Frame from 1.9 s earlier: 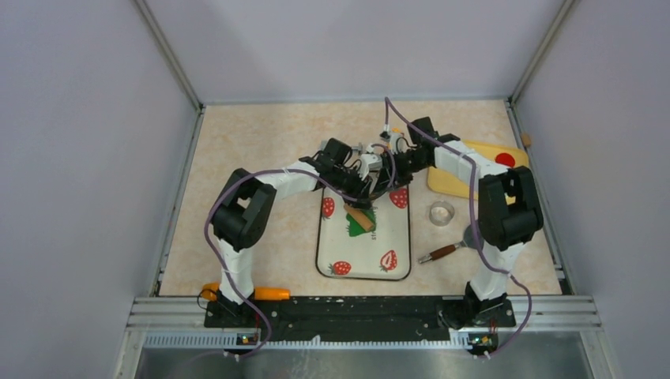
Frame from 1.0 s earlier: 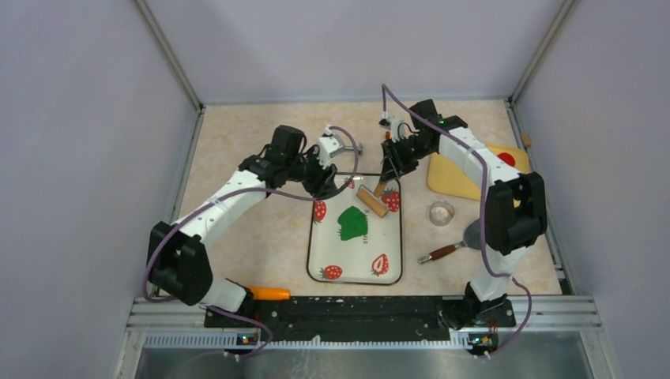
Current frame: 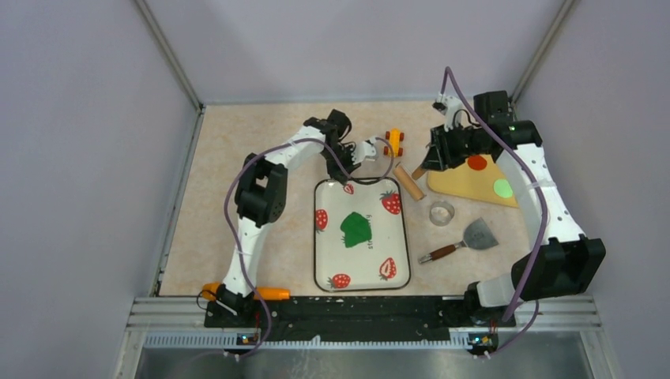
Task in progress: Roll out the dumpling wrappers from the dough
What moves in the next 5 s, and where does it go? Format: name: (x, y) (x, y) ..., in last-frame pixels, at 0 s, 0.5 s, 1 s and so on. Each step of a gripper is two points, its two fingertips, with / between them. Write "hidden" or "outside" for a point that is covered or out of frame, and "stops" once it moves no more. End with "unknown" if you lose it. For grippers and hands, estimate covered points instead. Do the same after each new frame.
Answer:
white strawberry tray: (361, 233) (331, 239) (343, 213) (351, 197) stops
green dough: (356, 229) (326, 238) (340, 214) (349, 200) stops
wooden dough roller: (418, 173) (414, 174) (405, 173) (395, 174) (382, 179) (369, 183) (362, 187) (355, 193) (346, 196) (345, 186) (352, 189)
robot's left gripper: (344, 182)/(344, 183) (287, 201)/(287, 201) (292, 205)/(292, 205) (288, 187)/(295, 188) (357, 169)/(362, 181) (368, 176)/(370, 181) (364, 183)/(367, 187) (354, 188)/(357, 191) (345, 194)/(348, 197) (342, 184)/(345, 188) (358, 183)/(361, 187)
robot's right gripper: (422, 166)/(428, 164) (419, 167)/(424, 164) (412, 163)/(417, 163) (395, 167)/(400, 167) (372, 170)/(376, 172) (373, 173)/(377, 174) (369, 177)/(373, 179) (360, 181)/(365, 182) (352, 187)/(356, 187) (348, 176)/(352, 176) (363, 177)/(366, 176)

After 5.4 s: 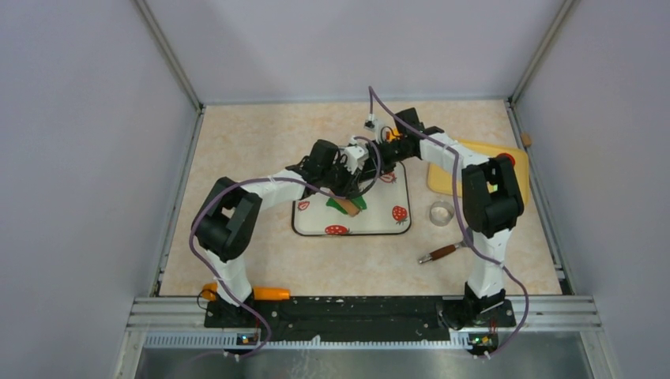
wooden dough roller: (358, 193) (349, 198) (349, 190) (347, 190) (343, 192) (349, 181) (369, 174) (376, 176) (363, 185) (372, 182) (380, 179)
robot's left gripper: (354, 188)/(358, 192) (348, 194)/(352, 198) (338, 196)/(341, 199) (349, 186)/(352, 190) (338, 200)/(341, 203) (350, 175)/(353, 178) (368, 171)/(372, 174) (378, 172)/(381, 175) (358, 184)/(361, 188) (373, 181)/(376, 184) (380, 178)/(383, 182)
robot's right gripper: (360, 182)/(363, 180) (353, 187)/(357, 185) (342, 186)/(345, 184) (353, 179)/(357, 177) (343, 191)/(347, 189) (354, 167)/(358, 165) (373, 163)/(377, 162) (381, 164)/(386, 162) (363, 177)/(367, 175) (379, 173)/(383, 172) (385, 170)/(390, 169)

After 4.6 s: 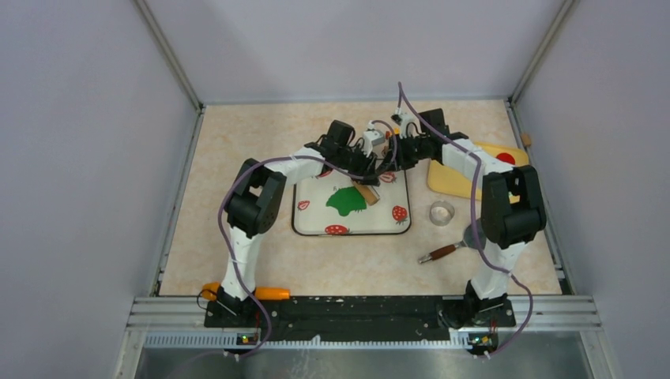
wooden dough roller: (375, 180) (377, 180) (360, 188) (346, 201) (358, 192) (370, 184) (378, 178) (361, 183) (307, 189) (260, 197) (262, 202)
robot's left gripper: (375, 179)/(378, 183) (381, 178)/(384, 182) (355, 187)/(359, 191) (340, 204)/(344, 207) (345, 178)/(348, 182) (367, 182)/(370, 185) (382, 177)/(385, 180) (367, 178)/(370, 183) (273, 167)/(279, 168) (257, 199)/(264, 199) (251, 174)/(263, 174)
robot's right gripper: (380, 172)/(385, 170) (386, 171)/(391, 169) (362, 180)/(366, 178) (346, 194)/(350, 192) (352, 170)/(356, 168) (373, 174)/(378, 173) (386, 169)/(391, 168) (389, 171)/(400, 176) (428, 186)/(441, 183) (453, 198)/(458, 197) (452, 207)/(456, 206)

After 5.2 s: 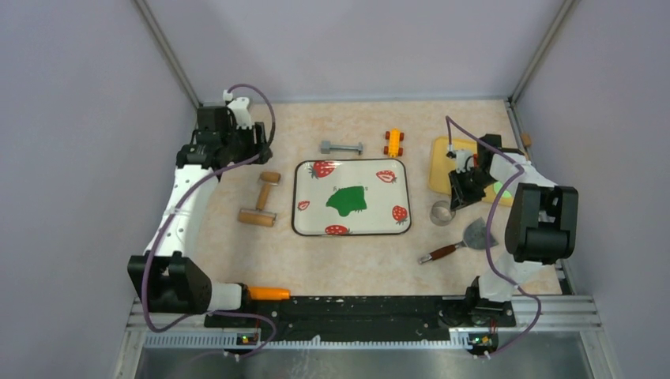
metal ring cutter: (442, 214) (440, 202) (407, 190) (375, 185) (350, 182) (350, 183) (350, 184) (351, 192) (349, 196) stops
robot's left gripper: (253, 153)/(271, 153) (279, 168)/(293, 168) (312, 155)/(321, 155) (340, 168)/(347, 168) (341, 173)/(346, 173) (337, 172)/(344, 171) (341, 177)/(343, 177) (342, 184)/(342, 184) (339, 188)/(339, 188) (337, 189)/(337, 189) (334, 190)/(338, 190)
robot's right gripper: (452, 209)/(455, 208) (449, 197)/(449, 197) (383, 169)/(383, 169) (361, 178)/(361, 178) (359, 178)/(359, 178) (359, 180)/(359, 180) (359, 180)/(359, 180) (359, 186)/(359, 186) (357, 190)/(357, 190) stops

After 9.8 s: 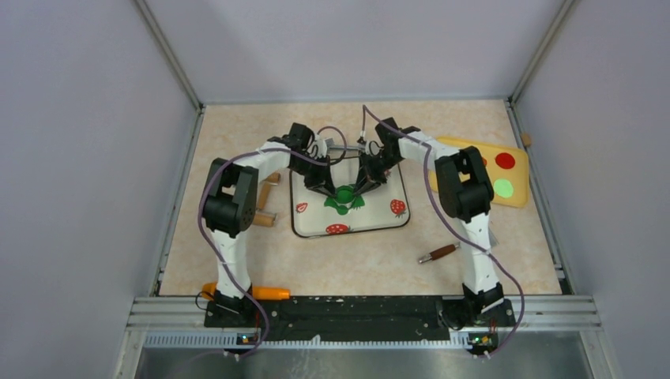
metal ring cutter: (344, 197) (344, 196) (344, 196) (343, 196) (344, 189) (312, 175) (279, 215) (264, 240) stops
robot's left gripper: (334, 195)/(335, 195) (335, 194)/(335, 194) (335, 198)/(335, 198) (333, 196)/(333, 196) (334, 191)/(334, 191) (305, 173)/(305, 173) (268, 210)/(268, 210) (256, 220)/(262, 224) (276, 182)/(286, 183) (291, 189)/(301, 187) (292, 193)/(302, 190)
robot's right gripper: (354, 198)/(354, 198) (355, 198)/(355, 198) (354, 195)/(354, 195) (350, 190)/(356, 192) (382, 175)/(390, 175) (391, 181)/(400, 179) (395, 181)/(404, 178) (392, 181)/(401, 178) (370, 198)/(377, 186) (339, 209)/(340, 189) (339, 213)/(339, 193)

